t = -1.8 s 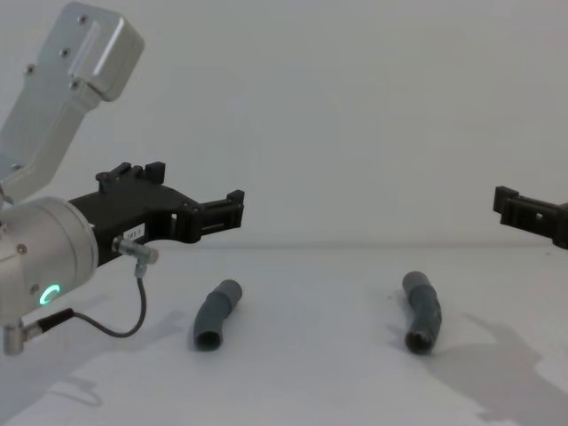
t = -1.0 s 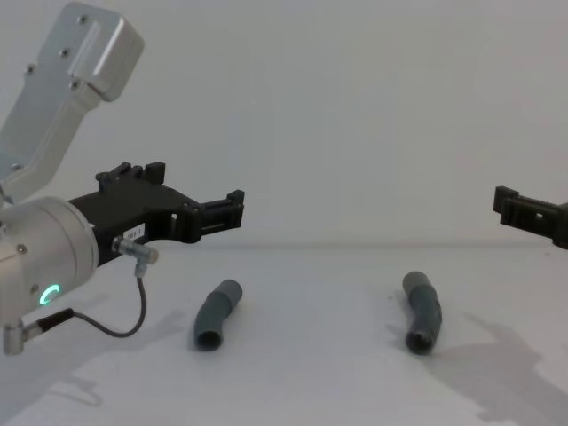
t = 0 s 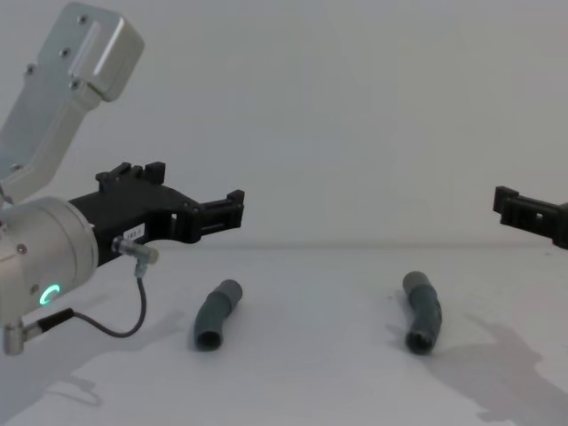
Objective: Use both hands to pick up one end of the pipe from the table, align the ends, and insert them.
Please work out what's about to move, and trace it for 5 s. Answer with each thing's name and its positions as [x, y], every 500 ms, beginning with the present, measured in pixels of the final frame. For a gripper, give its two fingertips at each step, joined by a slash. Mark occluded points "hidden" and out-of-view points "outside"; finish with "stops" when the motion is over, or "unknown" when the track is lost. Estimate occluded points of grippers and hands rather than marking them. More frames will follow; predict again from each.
left gripper: [237, 199]/[156, 170] [237, 199]/[156, 170] [244, 188]/[166, 160] [252, 170]/[174, 144] [235, 165]/[156, 140] [219, 198]/[141, 175] [204, 239]/[129, 218] [211, 274]/[139, 259] [228, 285]/[155, 271] [240, 290]/[167, 276] [245, 294]/[174, 279]

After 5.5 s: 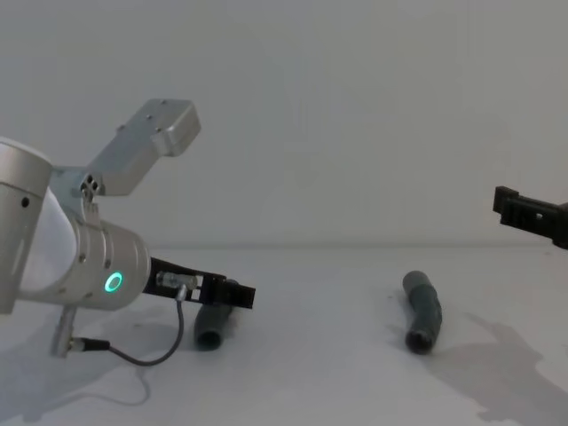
gray hose with white connector: [217, 313] [217, 313] [217, 313] [217, 314] [217, 315] [215, 316] [212, 316] [209, 316] [206, 315] stops
left gripper: [250, 298]/[180, 282] [249, 304]/[180, 288] [247, 310]/[180, 294] [244, 314]/[181, 298] [241, 314]/[185, 299] [239, 314]/[189, 301] [236, 313]/[193, 303] [233, 313]/[197, 304] [229, 312]/[201, 305] stops

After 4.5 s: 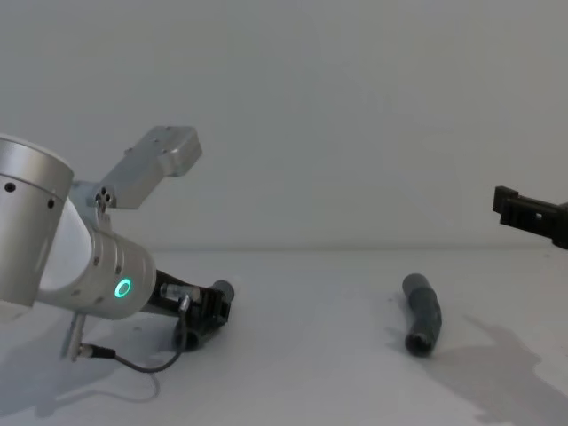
right gripper: [501, 198]/[566, 173] [497, 199]/[566, 183] [493, 201]/[566, 193] [453, 224]/[510, 217] [416, 246]/[458, 238] [396, 263]/[431, 254] [389, 283]/[420, 274] [389, 309]/[420, 297] [388, 310]/[417, 299] [398, 308]/[419, 299] [406, 306]/[421, 298]

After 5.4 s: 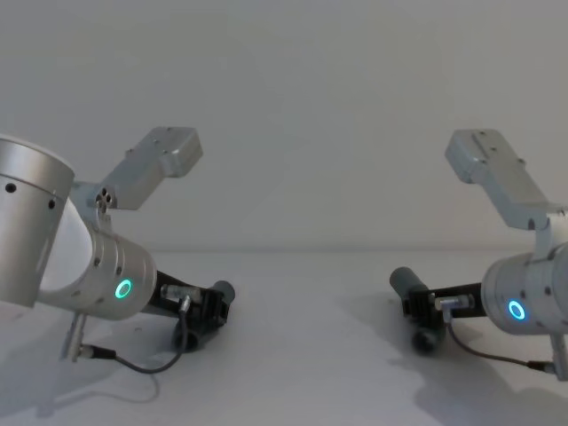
gray hose with white connector: [203, 314] [203, 314] [224, 270] [245, 225] [254, 212] [261, 204] [266, 202] [272, 202] [278, 202] [282, 202] [287, 202]
gray corrugated hose: [421, 309] [421, 309] [422, 308] [424, 307] [451, 273] [470, 219] [486, 208] [502, 208] [514, 207] [512, 205] [511, 202]
left gripper: [225, 312]/[205, 307] [225, 312]/[205, 307] [243, 273]/[224, 263] [262, 233]/[244, 218] [271, 223]/[252, 202] [271, 218]/[253, 193] [275, 217]/[259, 190] [280, 218]/[266, 188] [285, 218]/[274, 186] [290, 218]/[280, 184] [295, 218]/[286, 183]
right gripper: [406, 306]/[421, 298] [406, 306]/[421, 298] [408, 306]/[422, 297] [410, 305]/[424, 296] [431, 273]/[444, 258] [444, 222]/[463, 202] [462, 214]/[478, 189] [481, 217]/[493, 189] [496, 220]/[505, 188] [494, 218]/[502, 185] [492, 216]/[500, 183]

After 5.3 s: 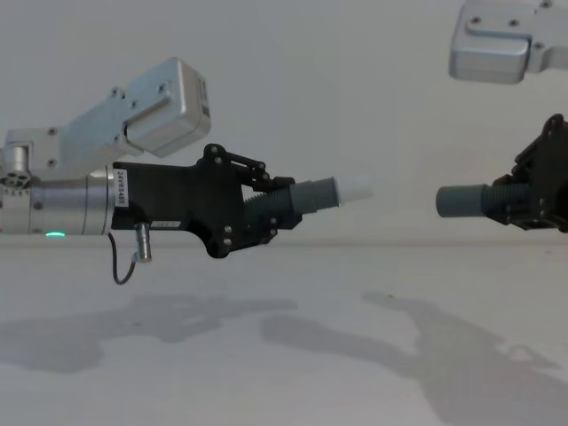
gray corrugated hose: [509, 201] [497, 198] [485, 195] [474, 189] [465, 186] [458, 181] [464, 173] [472, 163] [481, 154] [483, 152] [485, 148]
right gripper: [491, 215]/[499, 182] [472, 212]/[479, 179] [454, 209]/[458, 175] [438, 203]/[440, 168] [427, 201]/[430, 167] [418, 195]/[420, 161] [425, 186]/[428, 152] [436, 176]/[441, 142] [446, 167]/[453, 132] [449, 165]/[456, 131] [448, 161]/[455, 127]

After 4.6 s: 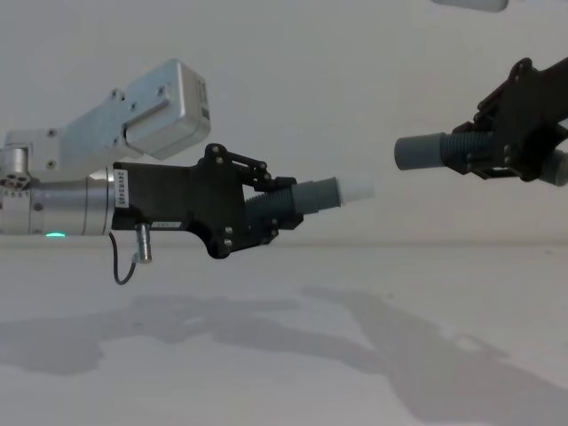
gray corrugated hose: [484, 152] [485, 147] [497, 146] [499, 165] [477, 170] [465, 166] [458, 164] stops
right gripper: [449, 165]/[456, 130] [448, 160]/[455, 126] [464, 161]/[463, 124] [468, 182]/[462, 146] [449, 188]/[443, 152] [435, 184]/[429, 148] [427, 183]/[421, 147] stops

